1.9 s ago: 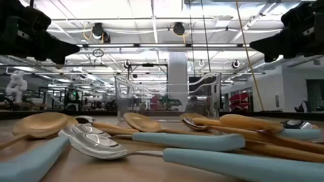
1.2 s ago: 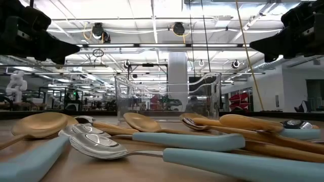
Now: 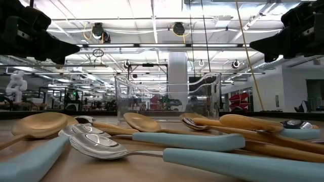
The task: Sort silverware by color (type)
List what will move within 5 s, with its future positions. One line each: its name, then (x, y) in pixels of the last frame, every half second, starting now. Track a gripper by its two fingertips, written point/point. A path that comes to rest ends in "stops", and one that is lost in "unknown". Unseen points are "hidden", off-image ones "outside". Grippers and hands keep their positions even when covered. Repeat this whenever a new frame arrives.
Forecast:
wooden-handled spoon: (256, 125) (256, 125) (256, 125) (256, 125) (256, 125) (256, 125) (256, 125) (256, 125) (256, 125) (254, 123) (251, 120)
robot's right gripper: (247, 51)/(247, 51) (247, 51)/(247, 51) (247, 49)/(247, 49) (248, 24)/(248, 24) outside outside (243, 18)/(243, 19) (247, 57)/(247, 58) (247, 89)/(243, 88) (244, 113)/(238, 108) (250, 130)/(246, 126)

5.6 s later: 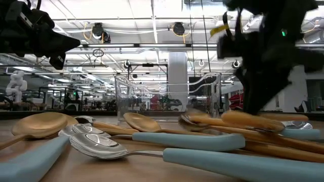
wooden-handled spoon: (247, 116) (209, 54) (168, 16) (140, 9) (133, 10) (137, 7) (141, 4) (144, 2) (140, 1) (140, 1) (138, 8)
wooden-handled spoon: (265, 122) (280, 124) stops
robot's left gripper: (79, 43)/(79, 43) (79, 38)/(79, 38) (73, 18)/(73, 18) (72, 16)/(72, 16) outside (125, 11)/(121, 5) (133, 1)/outside outside outside outside outside
robot's right gripper: (241, 113)/(240, 112) (204, 53)/(203, 54) outside outside outside outside outside outside outside outside outside

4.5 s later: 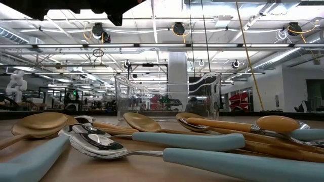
wooden-handled spoon: (140, 1) (138, 8) (136, 15) (130, 12) (130, 15) hidden hidden hidden hidden hidden hidden
robot's left gripper: outside outside (145, 10)/(142, 5) (140, 7)/(136, 3) (142, 12)/(136, 3) (149, 12)/outside (150, 15)/outside (150, 14)/outside (144, 30)/(130, 5) (142, 33)/(126, 9) (141, 31)/(123, 5)

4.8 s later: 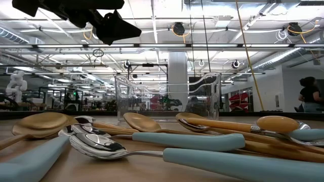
wooden-handled spoon: (255, 130) (255, 130) (255, 130) (255, 130) (255, 130) (255, 130) (255, 130) (255, 130) (254, 130) (249, 122) (225, 74)
wooden-handled spoon: (282, 124) (282, 124) (282, 124) (282, 124) (282, 124) (282, 124) (282, 124) (282, 124) (291, 124) (291, 113) (271, 82)
robot's left gripper: (141, 31)/(123, 5) (141, 31)/(123, 4) (141, 31)/(123, 4) (141, 31)/(123, 4) (142, 29)/(125, 1) (142, 29)/(125, 0) (142, 27)/(125, 1) (142, 28)/(125, 1) stops
robot's right gripper: outside outside outside outside outside outside (285, 39)/(292, 45) (240, 113)/(247, 114) (248, 133)/(254, 132) (251, 143)/(253, 142) (197, 68)/(199, 69)

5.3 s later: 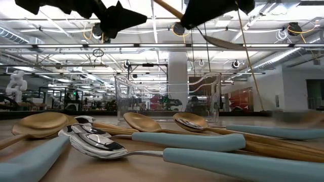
wooden-handled spoon: (196, 26) (215, 11) (217, 8) (229, 1) hidden hidden hidden hidden hidden hidden hidden
wooden-handled spoon: (301, 118) (248, 122) (264, 124) stops
robot's left gripper: (146, 16)/outside outside outside outside outside outside outside outside outside outside outside
robot's right gripper: (180, 29)/(182, 30) (183, 3)/(184, 4) outside outside outside outside outside outside outside outside outside

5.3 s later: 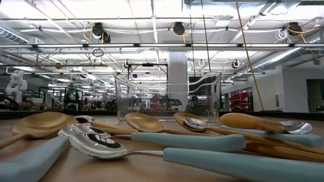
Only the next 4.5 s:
wooden-handled spoon: hidden hidden hidden hidden (220, 15) (208, 22) (198, 33) (197, 40) stops
robot's left gripper: outside outside outside outside outside (213, 11)/(215, 11) (199, 37)/(200, 38) (192, 51)/(193, 52) (191, 53)/(192, 54) (191, 53)/(192, 54)
robot's right gripper: outside outside outside outside outside outside outside outside outside (221, 5)/(219, 7)

